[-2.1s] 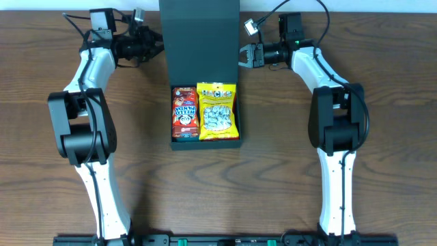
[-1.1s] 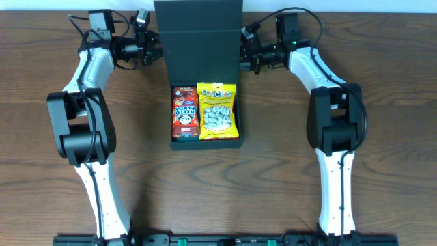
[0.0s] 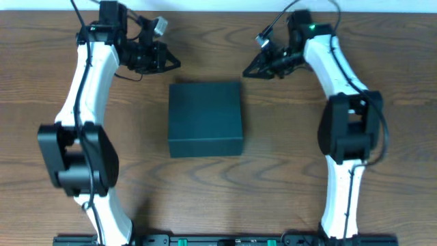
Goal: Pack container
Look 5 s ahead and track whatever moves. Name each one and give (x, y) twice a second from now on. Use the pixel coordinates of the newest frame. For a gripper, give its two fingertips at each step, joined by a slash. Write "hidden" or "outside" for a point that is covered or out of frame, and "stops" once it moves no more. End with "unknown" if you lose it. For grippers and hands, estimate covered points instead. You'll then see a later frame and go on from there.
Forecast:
robot's left gripper: (179, 63)/(180, 63) (187, 80)/(187, 81) (190, 100)/(190, 101) (188, 114)/(188, 114) (197, 119)/(197, 119) (205, 122)/(205, 123) (208, 126)/(208, 126) (208, 126)/(208, 126) (205, 128)/(205, 128) (180, 103)/(180, 103) (149, 113)/(178, 136)
robot's right gripper: (247, 72)/(247, 72) (279, 72)/(279, 72) (279, 110)/(279, 110) (253, 156)/(253, 156) (231, 168)/(231, 168) (233, 160)/(233, 160) (223, 160)/(223, 160) (222, 150)/(222, 150) (221, 144)/(221, 144) (263, 136)/(263, 136) (255, 162)/(284, 151)

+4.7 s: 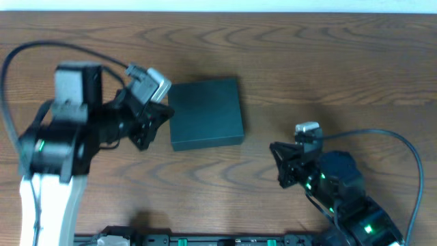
robot's left gripper: (172, 112)/(172, 112) (146, 121)/(176, 141) (142, 120)/(174, 140) (88, 125)/(132, 134) (87, 161)/(125, 154) (95, 164)/(128, 153) (96, 160)/(128, 149) stops
robot's right gripper: (270, 146)/(273, 145) (256, 168)/(285, 158) (257, 171)/(286, 161) (257, 171)/(286, 161) (257, 171)/(286, 161) (257, 171)/(286, 161) (257, 171)/(286, 161) (257, 171)/(286, 161) (260, 171)/(290, 160) (292, 157)/(328, 145) (288, 168)/(322, 155)

